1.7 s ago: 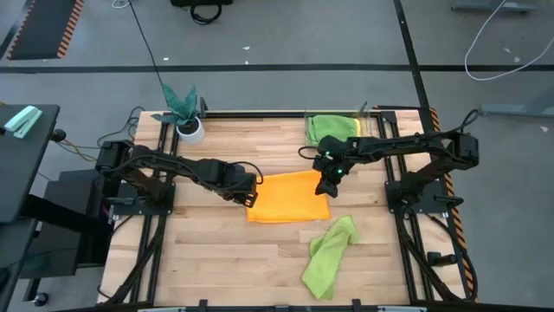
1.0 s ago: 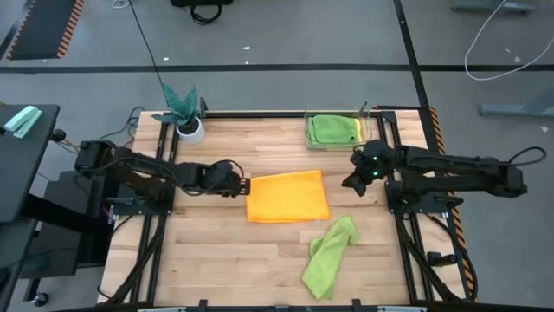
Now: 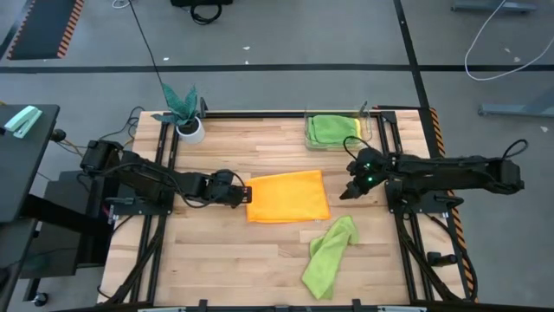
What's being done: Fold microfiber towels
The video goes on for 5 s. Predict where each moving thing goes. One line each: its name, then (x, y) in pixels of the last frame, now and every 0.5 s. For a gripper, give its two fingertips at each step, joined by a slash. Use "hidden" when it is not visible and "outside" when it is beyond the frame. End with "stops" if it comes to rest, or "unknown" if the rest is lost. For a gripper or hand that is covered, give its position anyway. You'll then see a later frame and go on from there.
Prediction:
orange microfiber towel: (287, 197) (287, 197) (287, 197) (287, 197) (287, 197) (285, 197) (284, 197) (283, 197) (282, 197) (279, 196) (271, 199)
robot's left gripper: (240, 195)/(245, 195) (240, 194)/(245, 195) (239, 193)/(246, 195) (239, 194)/(246, 195) (241, 194)/(247, 196) (243, 193)/(249, 196) (243, 194)/(249, 196) (243, 194)/(248, 196) (243, 193)/(248, 194) (244, 187)/(248, 188) (246, 178)/(248, 179)
robot's right gripper: (340, 198)/(342, 197) (335, 189)/(339, 190) (327, 187)/(332, 188) (320, 192)/(325, 192) (319, 196)/(324, 196) (316, 194)/(322, 195) (312, 194)/(317, 194) (313, 194)/(314, 194) (310, 191)/(310, 191) (305, 185)/(305, 185) (283, 189)/(283, 189)

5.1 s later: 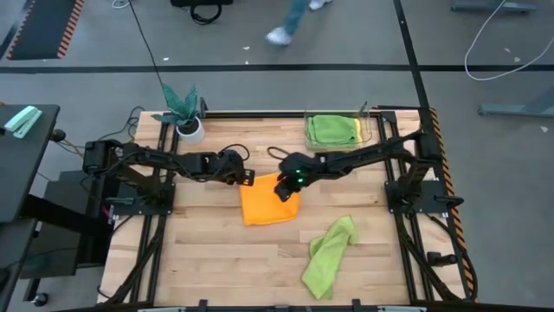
orange microfiber towel: (269, 199) (260, 204) (255, 206) (255, 206) (255, 206) (255, 206) (258, 204) (262, 201) (267, 201) (261, 203) (260, 204)
robot's left gripper: (245, 177)/(248, 177) (244, 169)/(245, 170) (244, 169)/(245, 169) (242, 174)/(243, 174) (219, 188)/(220, 188) (208, 215)/(209, 215) (220, 224)/(220, 224) (240, 210)/(240, 210) (245, 209)/(246, 209) (222, 195)/(223, 195) (219, 187)/(220, 188)
robot's right gripper: (276, 192)/(276, 192) (256, 206)/(256, 206) (250, 205)/(250, 205) (251, 203)/(251, 203) (253, 202)/(253, 202) (261, 203)/(261, 203) (265, 193)/(265, 193) (271, 194)/(271, 194) (275, 193)/(275, 193) (262, 193)/(262, 193) (256, 200)/(256, 200)

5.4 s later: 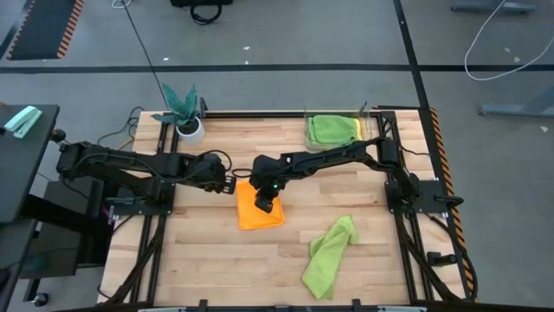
orange microfiber towel: (260, 204) (254, 210) (251, 214) (250, 215) (250, 215) (248, 216) (244, 216) stops
robot's left gripper: (227, 184)/(227, 184) (227, 182)/(228, 182) (227, 181)/(228, 181) (227, 180)/(228, 180) (227, 174)/(228, 174) (226, 174)/(227, 174) (225, 171)/(225, 171) (222, 161)/(223, 161) (225, 166)/(227, 166) (205, 191)/(205, 191) (214, 222)/(214, 222)
robot's right gripper: (255, 205)/(255, 204) (248, 214)/(248, 210) (247, 216)/(247, 212) (248, 215)/(249, 211) (247, 215)/(247, 211) (244, 216)/(244, 211) (238, 211)/(238, 206) (246, 205)/(247, 200) (266, 191)/(267, 186) (280, 197)/(280, 197) (283, 169)/(283, 169)

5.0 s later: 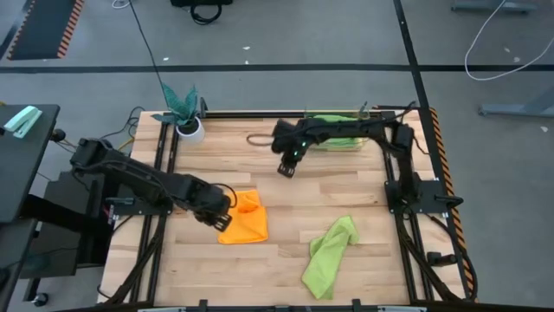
orange microfiber towel: (242, 217) (243, 217) (262, 209) (269, 202) (274, 197) stops
clear plastic tray: (338, 130) (338, 130) (338, 130) (338, 130) (337, 130) (334, 131) (331, 133) (328, 134) (320, 136) stops
folded green towel: (332, 130) (332, 130) (332, 130) (332, 130) (332, 131) (329, 133) (325, 136) (323, 137) (314, 139) stops
folded yellow towel: (338, 131) (338, 131) (338, 131) (338, 131) (337, 131) (334, 133) (331, 136) (329, 137) (320, 138) stops
robot's left gripper: (214, 222)/(214, 222) (231, 234)/(232, 234) (258, 224)/(258, 224) (277, 209)/(277, 209) (264, 198)/(265, 199) (256, 202)/(258, 203) (256, 207)/(257, 208) (253, 210)/(254, 210) stops
robot's right gripper: (283, 169)/(283, 169) (287, 143)/(287, 143) (293, 139)/(293, 139) (299, 140)/(299, 140) (299, 155)/(299, 155) (292, 167)/(292, 167) (292, 158)/(292, 158) (289, 166)/(289, 166) (287, 176)/(287, 176) stops

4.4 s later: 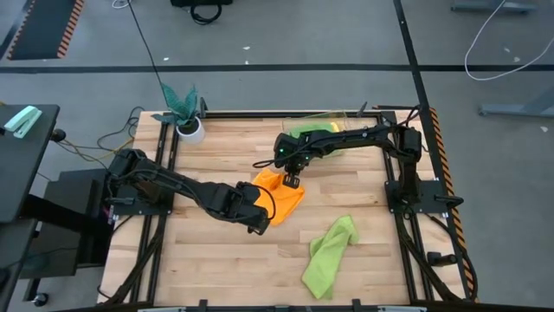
robot's left gripper: (253, 211)/(253, 211) (252, 211)/(252, 211) (241, 202)/(242, 203) (229, 194)/(229, 194) (258, 174)/(258, 174) (280, 170)/(280, 170) (276, 182)/(276, 182) (256, 201)/(256, 201) (267, 178)/(267, 178) (269, 175)/(269, 175) (275, 180)/(275, 180)
robot's right gripper: (286, 172)/(286, 172) (287, 172)/(287, 172) (290, 195)/(290, 195) (298, 178)/(298, 178) (319, 172)/(319, 172) (333, 181)/(333, 181) (338, 184)/(338, 184) (341, 192)/(341, 192) (336, 185)/(336, 185) (333, 179)/(333, 179) (331, 178)/(331, 178)

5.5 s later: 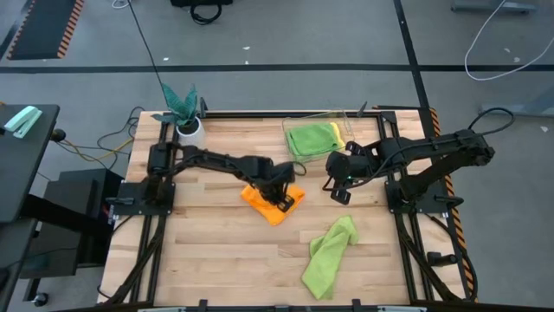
orange microfiber towel: (273, 198) (273, 198) (273, 198) (273, 198) (273, 199) (276, 205) stops
robot's left gripper: (279, 202)/(280, 202) (288, 202)/(288, 202) (268, 180)/(269, 180) (273, 187)/(273, 187) (280, 196)/(280, 196) (287, 213)/(287, 213) (280, 233)/(280, 233) (281, 212)/(281, 212) (281, 203)/(281, 203) (283, 219)/(283, 220) (269, 226)/(270, 227)

